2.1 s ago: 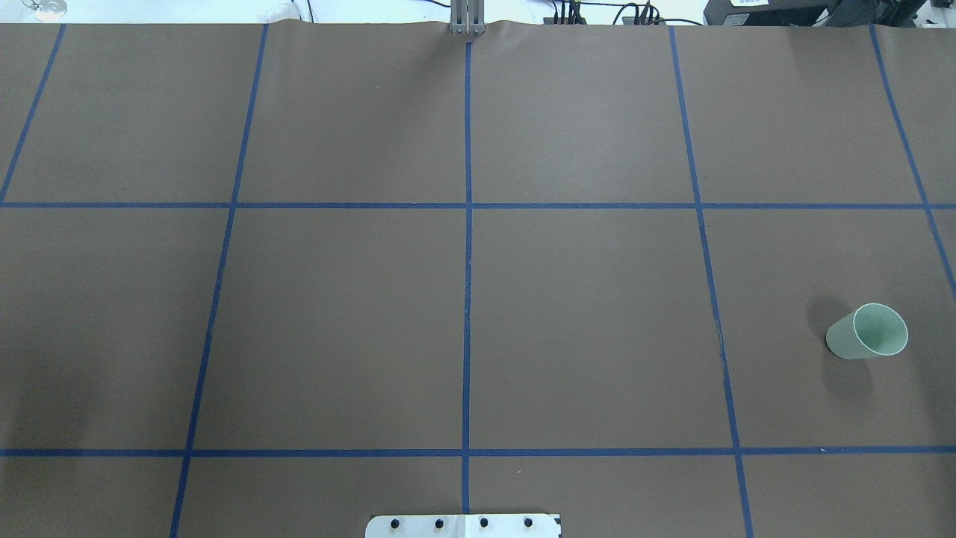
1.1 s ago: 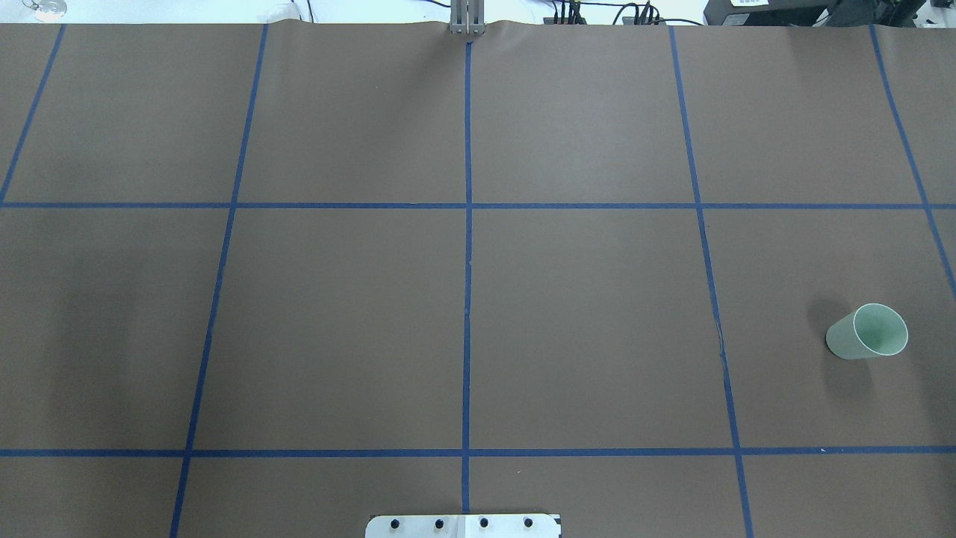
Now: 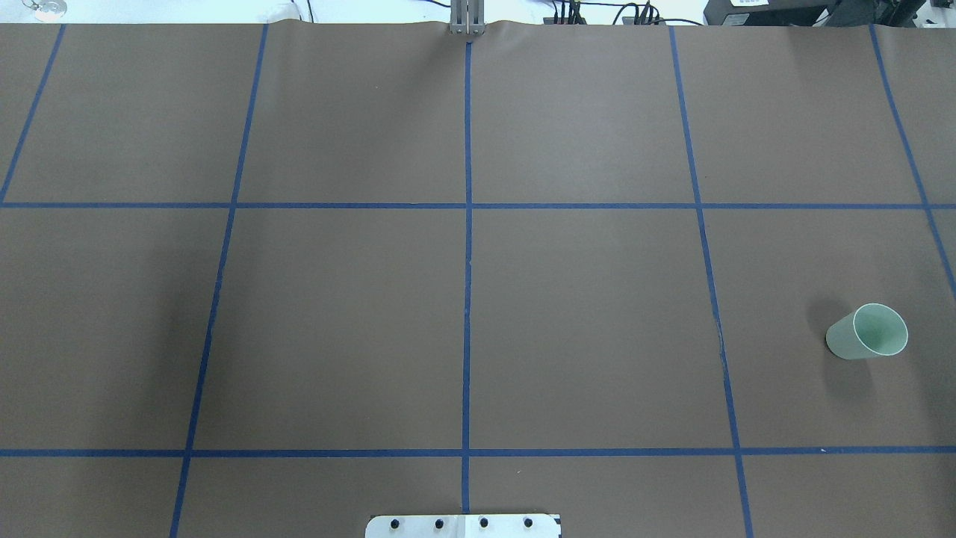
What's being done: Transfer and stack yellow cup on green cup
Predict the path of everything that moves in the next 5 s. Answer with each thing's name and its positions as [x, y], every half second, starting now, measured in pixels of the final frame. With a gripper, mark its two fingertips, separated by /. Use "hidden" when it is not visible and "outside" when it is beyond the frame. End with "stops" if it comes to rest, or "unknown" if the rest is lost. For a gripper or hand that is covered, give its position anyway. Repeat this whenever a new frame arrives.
yellow cup: hidden [96, 3] [318, 71] [426, 144] [440, 171] [442, 185] [428, 209] [412, 220] stops
robot's left gripper: outside outside [324, 40]/[361, 67] [428, 124]/[457, 164] [441, 152]/[467, 194] [446, 163]/[467, 211] [436, 187]/[448, 237] [420, 200]/[430, 249] [419, 206]/[432, 252] stops
robot's right gripper: outside outside outside [940, 134]/outside [708, 100]/[754, 104] [592, 105]/[649, 118] [511, 140]/[576, 153] [462, 169]/[529, 180] [438, 191]/[507, 197] [434, 211]/[502, 215] [433, 217]/[500, 221]

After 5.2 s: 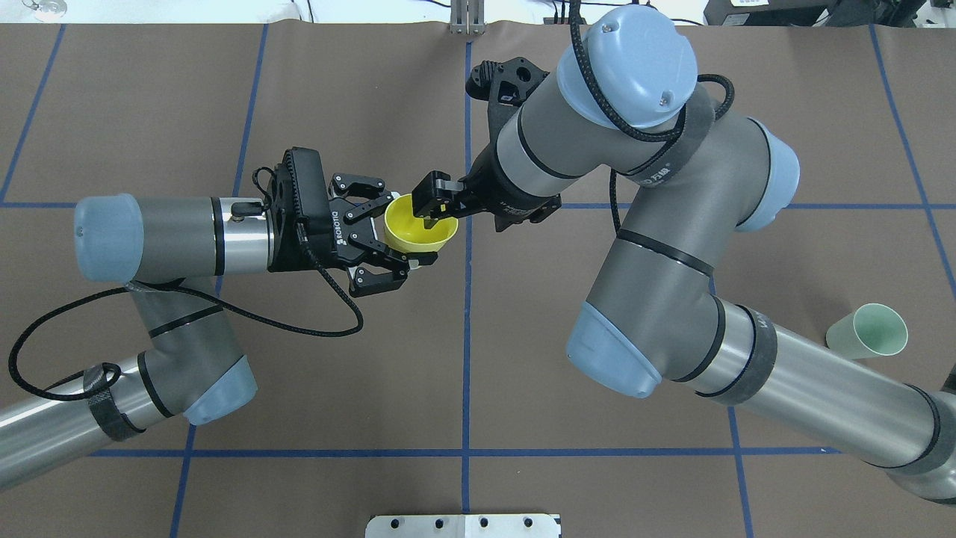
robot's right gripper: [429, 221]/[496, 223] [424, 236]/[477, 236] [429, 245]/[475, 242] [436, 241]/[470, 239] [445, 237]/[458, 237] [445, 237]/[454, 236] [443, 227]/[450, 226] [453, 205]/[453, 205] [458, 202]/[458, 202] [443, 207]/[473, 203] [442, 220]/[481, 215]

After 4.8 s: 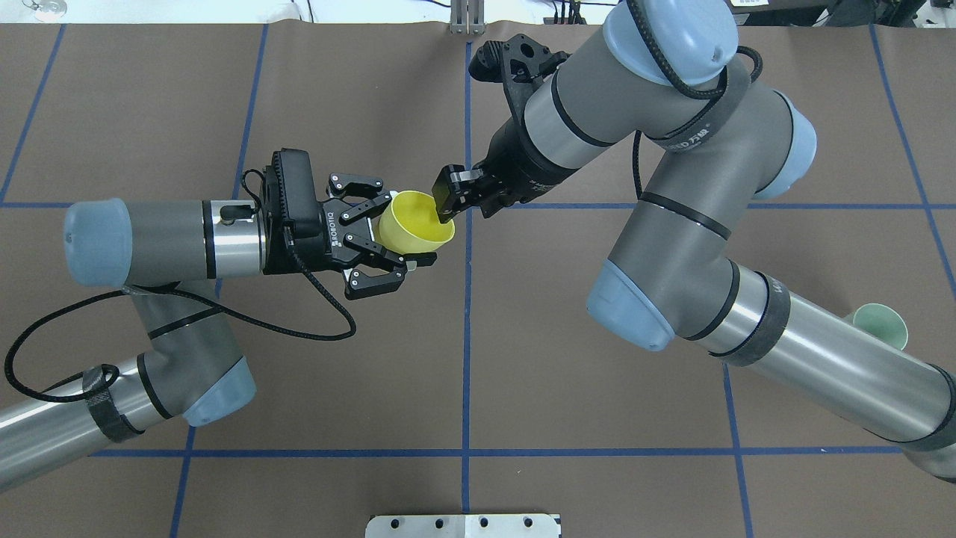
yellow cup: [414, 224] [416, 221] [417, 221] [414, 221] [411, 222] [416, 221] [424, 213] [471, 169] [574, 96] [664, 77] [749, 76]
robot's left gripper: [425, 207]/[437, 255] [428, 204]/[440, 253] [429, 204]/[441, 253] [430, 203]/[441, 253] [430, 203]/[441, 253] [429, 200]/[441, 257] [424, 196]/[439, 262] [421, 197]/[436, 264] [409, 197]/[427, 258] [339, 183]/[369, 223] [195, 149]/[240, 176]
robot's right gripper: [442, 215]/[481, 210] [437, 225]/[473, 220] [428, 232]/[458, 227] [434, 234]/[446, 232] [433, 233]/[443, 231] [439, 222]/[445, 221] [449, 207]/[451, 206] [484, 173]/[486, 173] [593, 96]/[596, 96] [711, 61]/[714, 61] [773, 64]/[775, 65]

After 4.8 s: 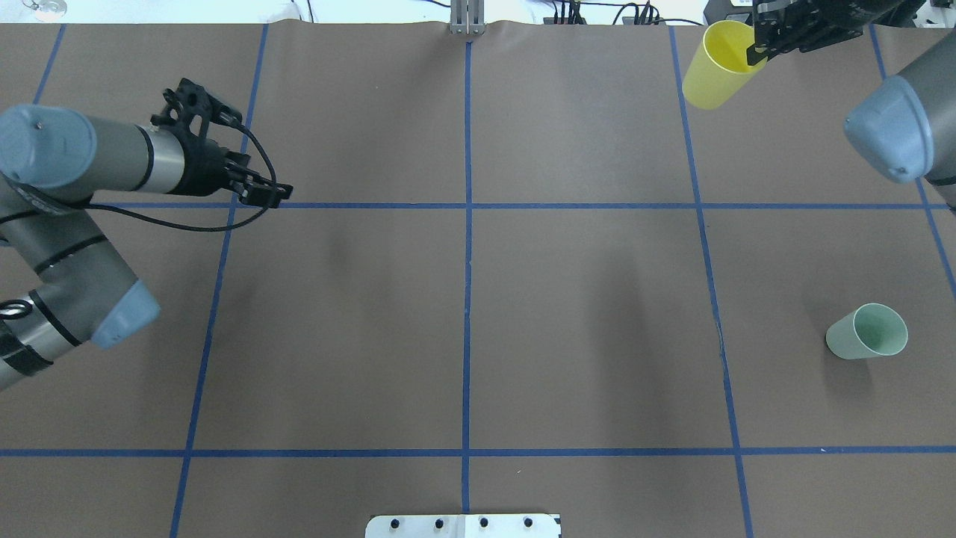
yellow cup: [721, 64] [798, 97] [873, 132] [919, 206] [933, 269] [911, 302] [909, 306] [907, 310] [903, 315] [882, 327] [879, 329]
robot's left gripper: [249, 160]/[289, 189] [81, 122]/[132, 156] outside outside outside stops
robot's right gripper: [751, 59]/[753, 59] [817, 81]/[820, 81] [905, 121]/[908, 121] outside outside [937, 304]/[939, 304] [941, 314]/[943, 313] [935, 306]/[937, 306] [931, 309]/[933, 308] [923, 310]/[928, 310] [895, 299]/[941, 291]

